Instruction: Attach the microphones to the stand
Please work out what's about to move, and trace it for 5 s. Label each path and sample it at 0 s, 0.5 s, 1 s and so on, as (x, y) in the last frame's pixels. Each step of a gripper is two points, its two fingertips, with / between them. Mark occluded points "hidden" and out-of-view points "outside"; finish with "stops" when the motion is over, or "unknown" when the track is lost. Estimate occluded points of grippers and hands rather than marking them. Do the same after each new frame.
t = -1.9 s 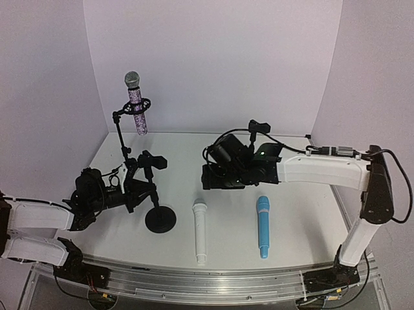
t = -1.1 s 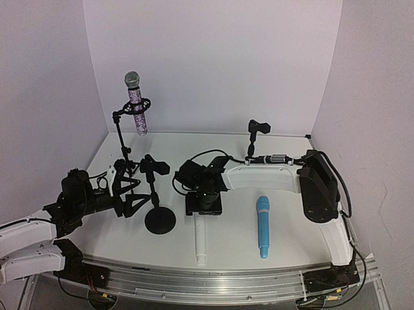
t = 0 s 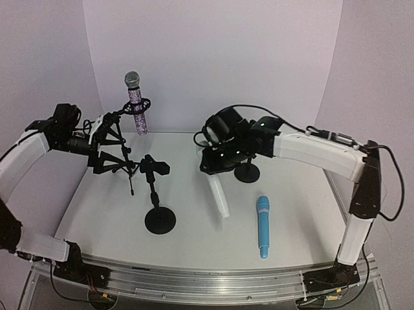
white microphone: (212, 179) (215, 176) (215, 175) (214, 173) (205, 165) (185, 158) (168, 153) stops
robot's left gripper: (125, 142)/(125, 165) (148, 151)/(137, 176) (153, 154)/(141, 177) (153, 157)/(144, 174) (150, 162)/(146, 169) (151, 162)/(147, 169) (152, 162)/(148, 169) (151, 161)/(148, 168) (156, 155)/(145, 177) stops
robot's right gripper: (202, 170)/(210, 168) (206, 168)/(213, 165) (204, 166)/(211, 163) (204, 166)/(212, 164) (199, 159)/(206, 156) (169, 138)/(175, 133) (159, 148)/(165, 141) (156, 149)/(162, 143) (157, 149)/(162, 143) (157, 151)/(165, 142) (155, 159)/(172, 142)

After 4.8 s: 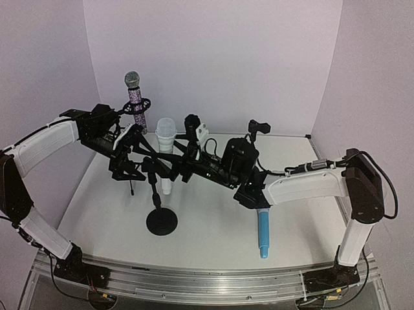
white microphone: (166, 154) (166, 154) (166, 154) (167, 154) (172, 147) (185, 123) (197, 110) (199, 113) stops
black round-base microphone stand: (158, 199) (158, 199) (158, 199) (159, 198) (164, 192) (176, 166) (188, 152) (188, 155) stops
robot's left gripper: (156, 155)/(145, 178) (152, 152)/(143, 175) (146, 177)/(144, 193) (157, 179)/(157, 189) (159, 182)/(158, 184) (175, 150)/(175, 152) (186, 140)/(187, 141) (188, 144)/(188, 146) (182, 146)/(185, 159) (167, 152)/(172, 168) (161, 152)/(166, 169)
robot's right gripper: (153, 155)/(168, 139) (176, 160)/(195, 143) (195, 159)/(217, 141) (204, 155)/(227, 137) (206, 158)/(229, 139) (213, 152)/(238, 133) (218, 152)/(245, 134) (221, 154)/(248, 137) (231, 146)/(256, 136) (260, 154)/(277, 152) (248, 147)/(262, 144)

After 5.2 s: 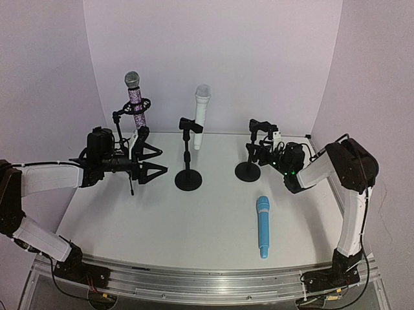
black round-base microphone stand: (251, 152) (250, 151) (246, 153) (219, 165) (196, 203) stops
robot's left gripper: (161, 152)/(166, 169) (161, 149)/(167, 166) (160, 148)/(166, 166) (154, 137)/(159, 158) (154, 140)/(158, 162) (154, 140)/(158, 163) (160, 149)/(160, 174) (172, 156)/(170, 183) stops
robot's right gripper: (248, 145)/(260, 142) (248, 143)/(253, 141) (244, 144)/(247, 143) (207, 162)/(211, 159) (187, 194)/(192, 191) (184, 194)/(193, 189) (188, 207)/(211, 195) (246, 214)/(270, 211) (258, 204)/(281, 208) (254, 216)/(271, 217) (259, 220)/(267, 221)

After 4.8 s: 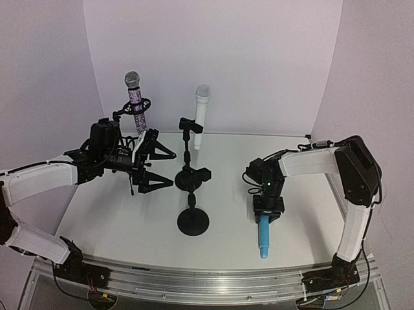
blue microphone: (263, 226) (267, 213) (267, 186) (268, 174) (262, 172) (234, 161) (219, 158) (212, 161) (208, 163) stops
robot's left gripper: (175, 156)/(172, 182) (177, 158)/(175, 184) (188, 160)/(186, 184) (189, 164)/(186, 183) (189, 168)/(186, 180) (189, 169)/(186, 181) (188, 170)/(186, 181) (188, 169)/(186, 180) (188, 170)/(186, 179) (190, 166)/(184, 187) (191, 165)/(184, 188)
robot's right gripper: (258, 221)/(268, 222) (261, 207)/(269, 207) (260, 169)/(268, 169) (260, 167)/(268, 167) (259, 167)/(267, 167) (219, 155)/(224, 151) (210, 159)/(215, 153) (205, 161)/(209, 155) (200, 163)/(204, 158) (199, 164)/(203, 158) (198, 168)/(206, 158)

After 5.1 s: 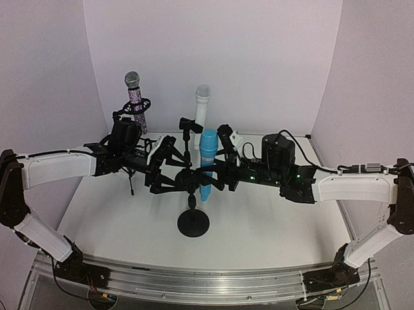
blue microphone: (207, 163) (207, 163) (207, 163) (207, 163) (205, 162) (203, 161) (203, 161) (207, 158) (224, 146) (255, 123) (264, 123)
black round-base microphone stand: (193, 204) (193, 204) (193, 204) (193, 204) (192, 203) (190, 202) (190, 202) (195, 199) (215, 188) (241, 163) (249, 161)
robot's left gripper: (191, 165)/(184, 188) (180, 150)/(175, 177) (163, 150)/(162, 174) (160, 156)/(162, 179) (160, 155)/(161, 177) (159, 156)/(160, 178) (159, 155)/(160, 176) (157, 154)/(159, 175) (156, 153)/(158, 174) (153, 152)/(155, 173) (151, 151)/(154, 171)
robot's right gripper: (197, 171)/(207, 158) (218, 173)/(233, 156) (213, 236)/(226, 217) (188, 217)/(201, 207) (182, 210)/(193, 205) (185, 205)/(197, 201) (186, 205)/(195, 202) (188, 201)/(192, 199) (215, 189)/(219, 187) (238, 164)/(242, 163) (246, 166)/(249, 165)

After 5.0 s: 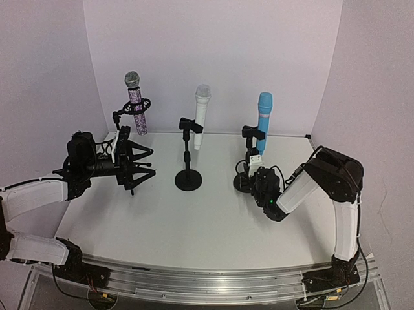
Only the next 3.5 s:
blue microphone: (263, 123) (270, 128) (272, 131) stops
robot's left gripper: (151, 151)/(154, 172) (150, 150)/(153, 171) (149, 149)/(152, 170) (148, 149)/(152, 170) (141, 159)/(149, 175) (113, 168)/(130, 172) (91, 176)/(111, 177) (90, 179)/(111, 185)
robot's right gripper: (245, 164)/(249, 163) (247, 168)/(252, 167) (243, 170)/(255, 168) (237, 182)/(255, 178) (233, 195)/(252, 190) (268, 198)/(287, 198) (302, 184)/(320, 188) (302, 187)/(317, 188)

